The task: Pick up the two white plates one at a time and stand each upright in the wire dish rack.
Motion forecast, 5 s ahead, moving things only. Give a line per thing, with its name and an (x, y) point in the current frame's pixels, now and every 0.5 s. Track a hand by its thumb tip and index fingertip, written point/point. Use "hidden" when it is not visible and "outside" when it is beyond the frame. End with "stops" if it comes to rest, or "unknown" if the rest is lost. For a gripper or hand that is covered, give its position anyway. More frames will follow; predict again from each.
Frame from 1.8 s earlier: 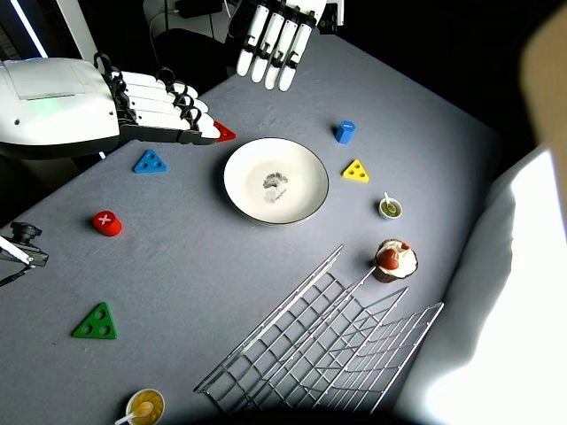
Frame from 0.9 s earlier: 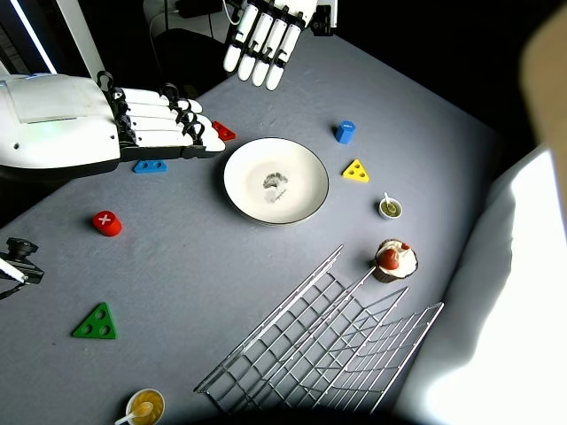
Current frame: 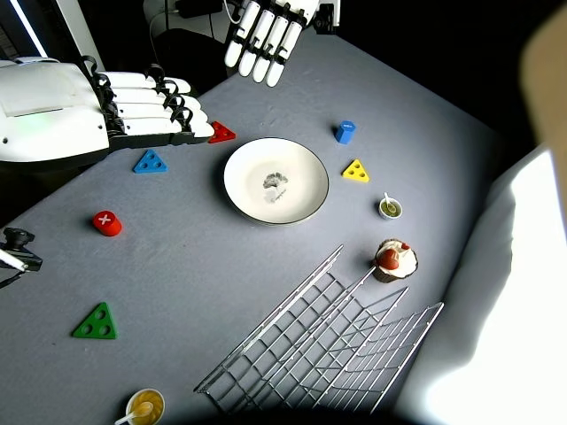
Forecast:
white plate with dark rim and central leaf print: (276, 181) (276, 181) (276, 181) (276, 181) (276, 181) (276, 180) (276, 182) (272, 188) (259, 205) (256, 207) (254, 206)
left robot hand: (103, 96)/(190, 89) (104, 97)/(190, 91) (106, 99)/(191, 94) (118, 105)/(200, 101) (138, 115)/(213, 110) (154, 124)/(227, 121) (164, 134)/(235, 130) (175, 149)/(239, 141) (196, 169)/(249, 159) (202, 182)/(252, 164) (211, 191)/(250, 170)
right robot hand: (216, 0)/(229, 66) (217, 21)/(238, 92) (218, 43)/(246, 117) (220, 59)/(252, 134) (224, 72)/(256, 146) (228, 82)/(262, 154) (227, 91)/(263, 163) (219, 102)/(256, 171) (203, 113)/(241, 169) stops

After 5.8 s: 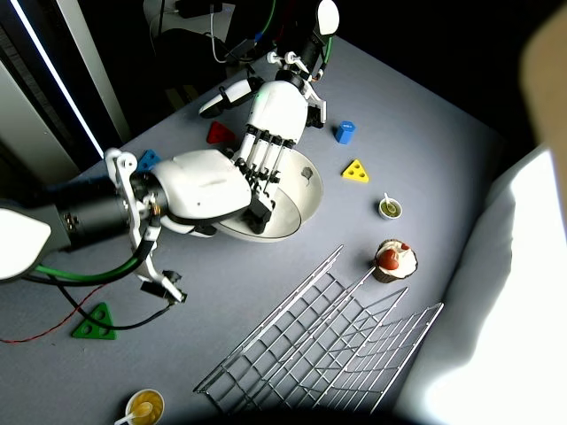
white plate with dark rim and central leaf print: (251, 205) (246, 191) (252, 186) (275, 194) (294, 233) (303, 262) (312, 288) (323, 310) (333, 331) (334, 339) (336, 346)
left robot hand: (226, 205)/(246, 180) (224, 183)/(244, 164) (234, 168)/(257, 151) (260, 165)/(292, 139) (280, 200)/(322, 183) (285, 230)/(334, 230) (294, 255)/(346, 267) (310, 274)/(357, 287) (326, 292)/(368, 308) (329, 302)/(369, 321) (332, 312)/(371, 333)
right robot hand: (199, 112)/(237, 172) (224, 95)/(270, 163) (252, 77)/(305, 145) (283, 56)/(347, 114) (288, 51)/(358, 106) (287, 48)/(359, 105) (280, 46)/(349, 105) (263, 46)/(324, 108) (247, 45)/(298, 111) (241, 45)/(288, 112) (235, 45)/(278, 113)

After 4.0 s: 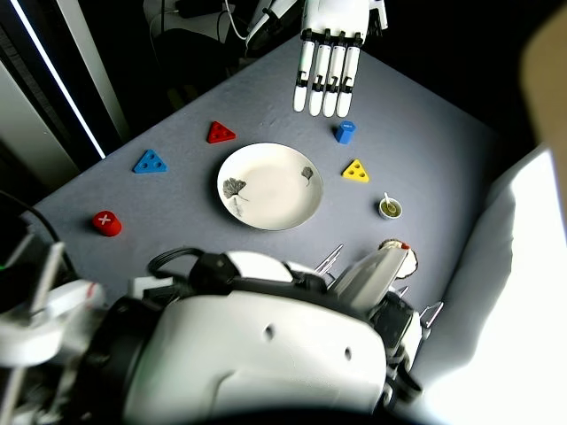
white plate with dark rim and central leaf print: (333, 331) (334, 339) (336, 346) (336, 354) (335, 360) (347, 366) hidden hidden (347, 366) stops
white plate with two leaf prints: (270, 186) (270, 186) (270, 186) (270, 186) (270, 186) (270, 186) (270, 186) (270, 186) (271, 182) (272, 176) (273, 174)
wire dish rack: (322, 342) (322, 342) (322, 342) (322, 342) (326, 344) (343, 354) stops
left robot hand: (326, 292)/(368, 308) (329, 302)/(369, 321) (332, 312)/(371, 333) (334, 322)/(370, 346) (337, 317)/(380, 357) (369, 263)/(453, 363) (358, 231)/(473, 332) (310, 189)/(429, 231) (252, 171)/(320, 138) (244, 182)/(296, 145) (245, 183)/(293, 147)
right robot hand: (247, 45)/(298, 111) (241, 45)/(288, 112) (235, 45)/(278, 113) (229, 47)/(268, 116) (224, 55)/(261, 126) (223, 63)/(261, 135) (220, 71)/(256, 143) (221, 79)/(259, 147) (223, 87)/(264, 148) stops

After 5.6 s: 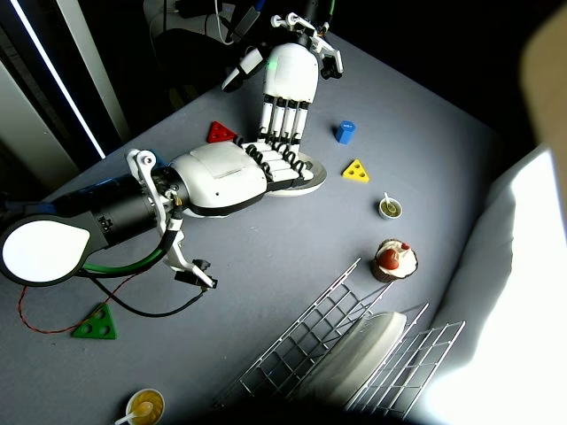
white plate with two leaf prints: (274, 171) (274, 171) (273, 171) (272, 172) (283, 192) (295, 189) (320, 202) (339, 240) (344, 260) (344, 264) (332, 271)
left robot hand: (246, 185)/(289, 149) (250, 185)/(287, 144) (253, 185)/(282, 145) (256, 184)/(273, 154) (265, 188)/(281, 167) (276, 171)/(297, 151) (304, 177)/(334, 156) (330, 209)/(365, 197) (343, 218)/(384, 226) (338, 219)/(384, 231) (324, 228)/(369, 240)
right robot hand: (222, 89)/(261, 149) (223, 89)/(262, 149) (225, 89)/(263, 149) (226, 89)/(264, 149) (245, 86)/(295, 148) (265, 76)/(322, 138) (275, 66)/(332, 126) (274, 57)/(329, 119) (265, 51)/(317, 115) (249, 46)/(294, 114) (233, 44)/(274, 115)

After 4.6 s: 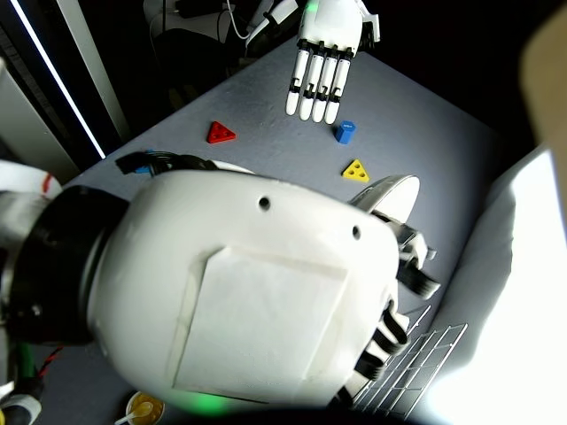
white plate with two leaf prints: (344, 265) (329, 273) (321, 290) (321, 314) (323, 318) (320, 326) (322, 327) stops
left robot hand: (337, 220)/(383, 232) (321, 230)/(365, 242) (310, 249)/(352, 263) (308, 278)/(349, 294) (315, 287)/(353, 302) (314, 290)/(356, 310) (326, 255)/(395, 300) (339, 220)/(435, 291) (330, 179)/(444, 262) (240, 114)/(335, 156) (168, 62)/(248, 71)
right robot hand: (246, 45)/(290, 114) (230, 44)/(270, 115) (218, 42)/(255, 115) (214, 38)/(248, 113) (213, 37)/(249, 110) (211, 36)/(247, 110) (209, 36)/(244, 110) (207, 36)/(241, 110) stops

